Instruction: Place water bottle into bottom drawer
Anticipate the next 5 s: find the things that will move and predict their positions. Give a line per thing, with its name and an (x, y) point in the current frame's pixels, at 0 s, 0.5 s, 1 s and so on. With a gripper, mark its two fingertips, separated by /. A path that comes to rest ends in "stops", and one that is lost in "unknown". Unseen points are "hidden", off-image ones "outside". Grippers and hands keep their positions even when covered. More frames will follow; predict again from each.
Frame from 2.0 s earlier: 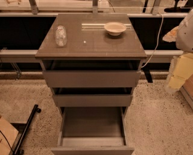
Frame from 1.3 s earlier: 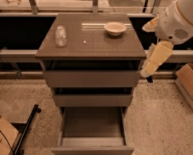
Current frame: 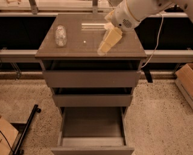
clear plastic water bottle: (61, 36) (61, 36) (61, 36) (61, 36) (61, 36) (61, 36) (61, 36) (61, 36) (61, 36) (62, 33) (62, 31)
gripper with yellow fingers: (100, 53)/(106, 18) (90, 50)/(99, 22) (83, 48)/(93, 24) (80, 48)/(91, 25) (74, 48)/(86, 27) (68, 46)/(83, 29) (61, 44)/(81, 30) (55, 44)/(73, 30) (50, 44)/(65, 32) (55, 41)/(65, 31) (59, 37)/(64, 31)

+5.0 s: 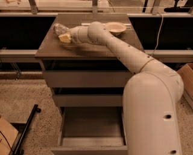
clear plastic water bottle: (62, 31) (71, 28) (80, 32) (79, 45) (77, 59) (74, 73) (75, 85) (77, 90) (77, 97) (83, 107) (89, 113)
gripper with yellow fingers: (59, 37)/(64, 31) (69, 35)/(74, 27) (79, 39)/(84, 29) (81, 55)/(88, 42) (80, 69)/(86, 56) (77, 82)/(82, 71) (78, 92)/(83, 82) (80, 96)/(84, 88) (81, 102)/(84, 94) (87, 111)/(90, 104) (93, 118)/(96, 111)

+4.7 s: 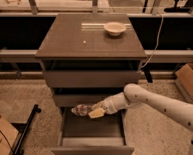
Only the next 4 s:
clear plastic water bottle: (84, 110) (91, 115) (95, 119) (97, 122) (98, 125) (92, 129) (87, 134) (85, 137) (88, 142)
gripper with yellow fingers: (89, 114)/(92, 107) (96, 119)/(99, 113) (99, 123)/(102, 117) (101, 126)/(103, 121) (102, 129)/(104, 124) (96, 132)/(99, 127) (91, 136)/(93, 131) (89, 138)/(91, 132) (89, 139)/(93, 132)

